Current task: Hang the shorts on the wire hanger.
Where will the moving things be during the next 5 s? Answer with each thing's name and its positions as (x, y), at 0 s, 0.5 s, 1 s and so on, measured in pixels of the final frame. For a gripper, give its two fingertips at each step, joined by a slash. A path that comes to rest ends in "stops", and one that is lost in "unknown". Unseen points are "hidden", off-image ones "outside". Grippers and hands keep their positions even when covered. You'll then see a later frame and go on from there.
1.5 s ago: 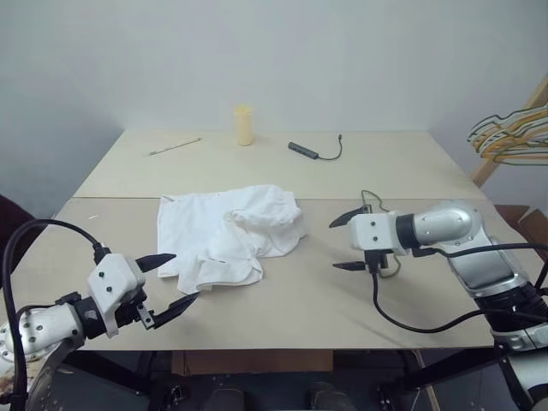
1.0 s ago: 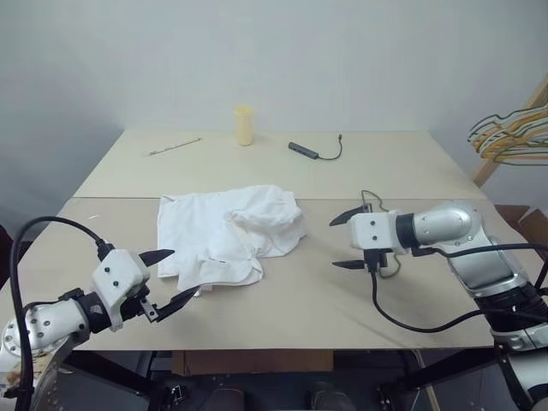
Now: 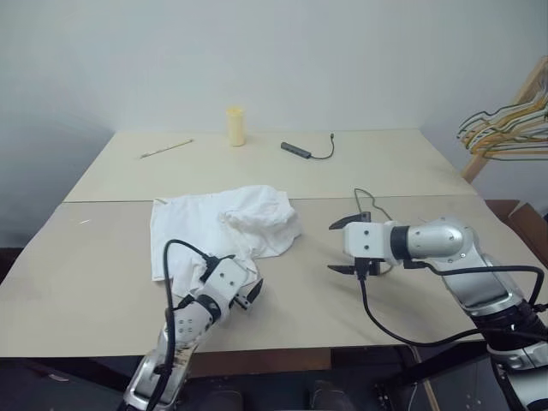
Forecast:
white shorts: (221, 237) (222, 237) (222, 238) (223, 237) (224, 256) (224, 275) (223, 290) (223, 292) (224, 293) (213, 299) (208, 301)
green wire hanger: (378, 229) (378, 229) (378, 229) (379, 229) (377, 229) (375, 229) (373, 229) (374, 228) (375, 227) (360, 224) (354, 222)
left gripper: (235, 255)/(263, 278) (236, 266)/(256, 282) (237, 277)/(248, 285) (235, 285)/(241, 288) (202, 318)/(206, 322) (168, 352)/(172, 356) (139, 378)/(141, 382) (166, 316)/(175, 341) (193, 253)/(208, 300) (214, 254)/(223, 302) (218, 252)/(229, 298)
right gripper: (329, 229)/(327, 266) (321, 216)/(319, 254) (313, 204)/(311, 242) (301, 199)/(300, 236) (307, 232)/(306, 256) (314, 264)/(313, 276) (319, 294)/(317, 296) (331, 255)/(318, 259) (344, 216)/(319, 222) (341, 224)/(324, 226) (342, 232)/(332, 234)

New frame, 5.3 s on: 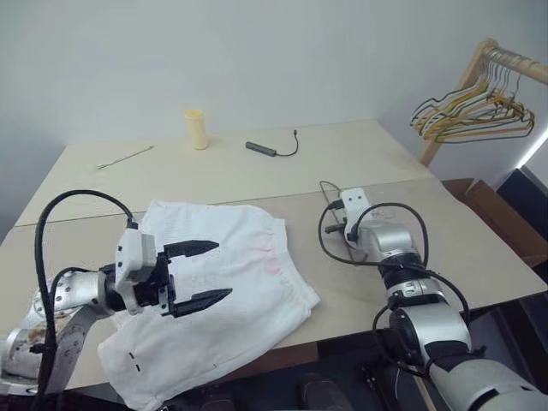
green wire hanger: (353, 221) (298, 166) (271, 146) (267, 151) (243, 146) (227, 138) (231, 139) (235, 143) (241, 146) (308, 205) (347, 248)
left gripper: (219, 245)/(233, 289) (250, 173)/(256, 188) (257, 146)/(259, 150) (254, 150)/(255, 155) (221, 147)/(223, 152) (194, 139)/(196, 144) (196, 140)/(197, 145) (201, 143)/(203, 147) (218, 159)/(217, 171) (223, 228)/(233, 263) (230, 249)/(237, 286)
right gripper: (344, 237)/(341, 239) (304, 200)/(302, 203) (284, 188)/(282, 190) (281, 189)/(272, 203) (306, 215)/(297, 237) (302, 233)/(301, 253) (282, 234)/(282, 251) (275, 241)/(274, 249) (273, 246)/(272, 248) (330, 266)/(330, 269) (373, 296)/(373, 299)

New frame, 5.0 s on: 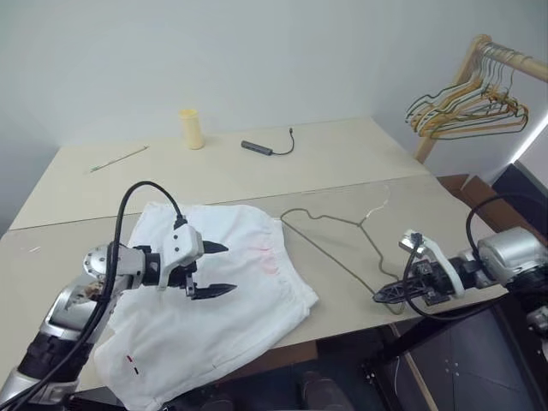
white shorts: (205, 301) (207, 301) (208, 301) (208, 301) (209, 301) (215, 298) (215, 291) (214, 283) (207, 288) (201, 294) (197, 295)
green wire hanger: (347, 248) (347, 251) (345, 252) (334, 254) (319, 253) (307, 245) (294, 228) (283, 208) (266, 213) (253, 220) (248, 216)
left gripper: (230, 249)/(237, 286) (219, 251)/(227, 287) (216, 253)/(225, 289) (220, 256)/(228, 292) (223, 259)/(232, 295) (224, 259)/(233, 295) (217, 213)/(230, 251) (208, 156)/(227, 196) (213, 175)/(222, 210) (217, 198)/(222, 225) (211, 204)/(218, 220)
right gripper: (373, 296)/(373, 299) (370, 297)/(370, 299) (369, 298)/(369, 300) (364, 299)/(364, 302) (353, 296)/(353, 299) (341, 284)/(341, 287) (329, 267)/(329, 270) (318, 249)/(317, 252) (308, 247)/(307, 250) (302, 247)/(301, 250) (316, 236)/(312, 247)

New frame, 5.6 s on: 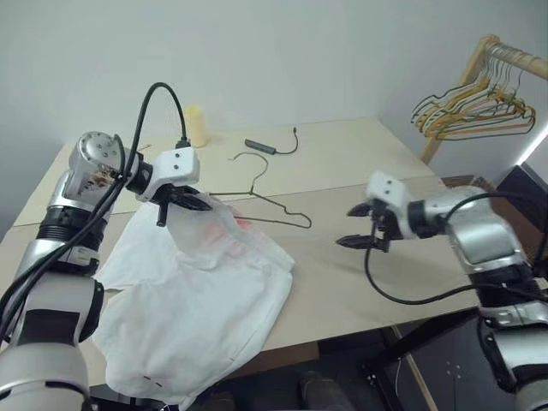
white shorts: (193, 293) (189, 292) (188, 290) (208, 281) (225, 277) (230, 277) (238, 262) (240, 259) (240, 264) (238, 267) (238, 268)
green wire hanger: (242, 205) (241, 200) (239, 197) (236, 193) (230, 196) (228, 206) (236, 196) (237, 193) (239, 195) (238, 202) (237, 204)
left gripper: (207, 204)/(212, 209) (206, 200)/(211, 205) (205, 199)/(210, 203) (200, 197)/(204, 200) (194, 199)/(198, 203) (191, 206)/(195, 210) (198, 198)/(202, 201) (200, 195)/(204, 198) (201, 198)/(205, 201) (201, 204)/(205, 208) (199, 206)/(204, 209)
right gripper: (347, 214)/(336, 241) (310, 254)/(304, 266) (281, 273)/(280, 275) (303, 247)/(302, 249) (321, 229)/(320, 231) (326, 222)/(325, 223) (312, 190)/(310, 193) (294, 184)/(291, 188) (290, 182)/(284, 200) (312, 184)/(304, 203) (307, 193)/(298, 213)

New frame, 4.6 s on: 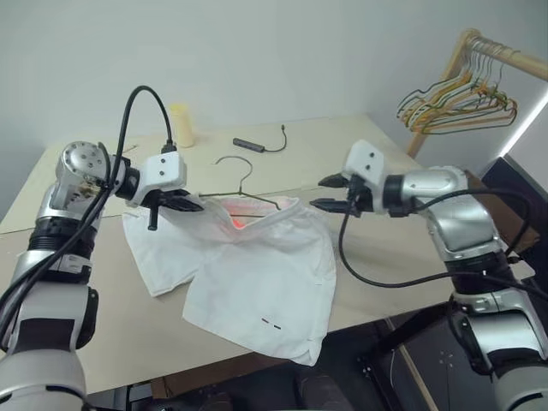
white shorts: (238, 267) (238, 268) (237, 268) (236, 268) (241, 266) (277, 253) (347, 234) (415, 216) (458, 204) (461, 208) (461, 210)
green wire hanger: (237, 204) (237, 204) (238, 205) (241, 205) (250, 199) (302, 184) (400, 168) (488, 151) (531, 133) hidden hidden
left gripper: (200, 205)/(205, 209) (199, 206)/(204, 209) (200, 206)/(204, 210) (203, 206)/(207, 209) (196, 190)/(202, 207) (196, 160)/(207, 196) (225, 141)/(237, 177) (243, 130)/(258, 164) (242, 132)/(259, 163) (241, 137)/(257, 170) (241, 136)/(258, 170)
right gripper: (318, 184)/(309, 203) (304, 195)/(295, 216) (291, 203)/(285, 223) (285, 207)/(280, 221) (294, 209)/(291, 216) (339, 197)/(337, 202) (416, 177)/(414, 182) (492, 158)/(489, 163) (531, 137)/(528, 141) (546, 150)/(546, 154) (546, 152)/(546, 158)

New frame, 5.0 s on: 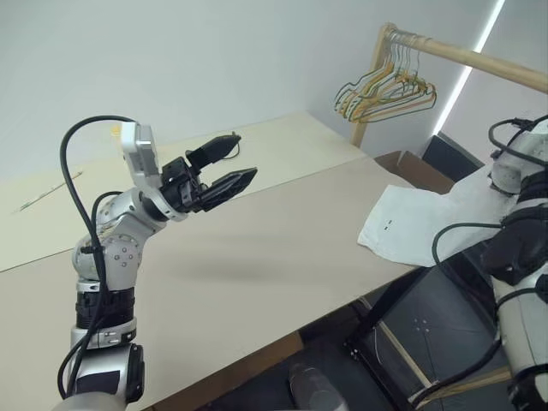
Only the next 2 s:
white shorts: (461, 210) (461, 210) (461, 210) (496, 242) (512, 259)
left gripper: (241, 136)/(258, 170) (241, 136)/(258, 170) (227, 147)/(246, 178) (186, 198)/(211, 219) (170, 232)/(200, 247)
right gripper: (546, 152)/(546, 158) (546, 111)/(539, 116) (458, 73)/(409, 86) (341, 150)/(314, 177) (288, 198)/(272, 229)

